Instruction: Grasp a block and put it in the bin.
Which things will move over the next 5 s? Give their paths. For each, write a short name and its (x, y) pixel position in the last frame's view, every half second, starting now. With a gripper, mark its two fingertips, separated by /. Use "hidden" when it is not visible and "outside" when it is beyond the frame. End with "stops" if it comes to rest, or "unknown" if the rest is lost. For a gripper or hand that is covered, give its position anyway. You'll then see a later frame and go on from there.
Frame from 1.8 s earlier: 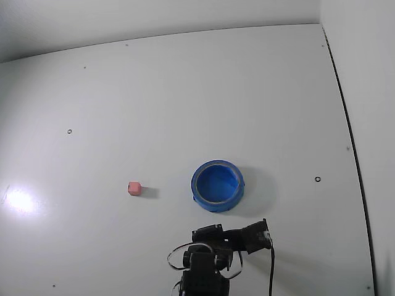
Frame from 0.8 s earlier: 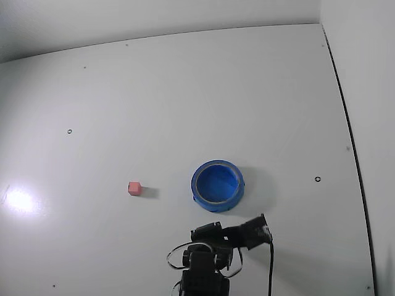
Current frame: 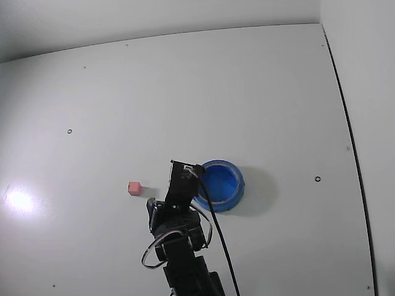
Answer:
gripper: (175, 199)/(156, 190) (141, 197)/(123, 191) (133, 185)/(116, 179) (133, 185)/(117, 179) (129, 177)/(113, 171) (135, 173)/(120, 167) (149, 180)/(133, 174) (137, 191)/(121, 184) (128, 196)/(112, 191) (147, 187)/(131, 180) (136, 199)/(120, 194)

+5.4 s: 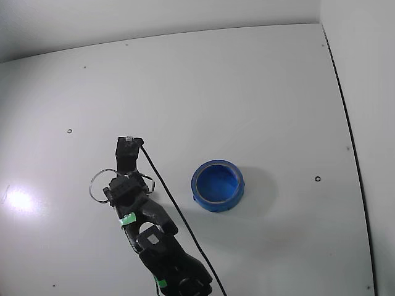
gripper: (134, 196)/(118, 190) (133, 193)/(117, 188) (148, 184)/(133, 178) (149, 184)/(142, 181) (168, 171)/(163, 165) (197, 174)/(192, 168) (200, 167)/(196, 161) (225, 168)/(221, 162) (228, 168)/(222, 159) (222, 151)/(222, 151) (217, 159)/(217, 159)

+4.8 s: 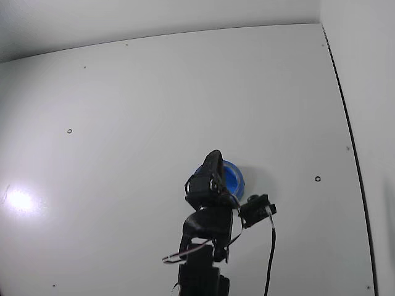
gripper: (215, 150)/(215, 150) (221, 190)/(221, 190) (213, 244)/(213, 244) (207, 247)/(207, 247) stops

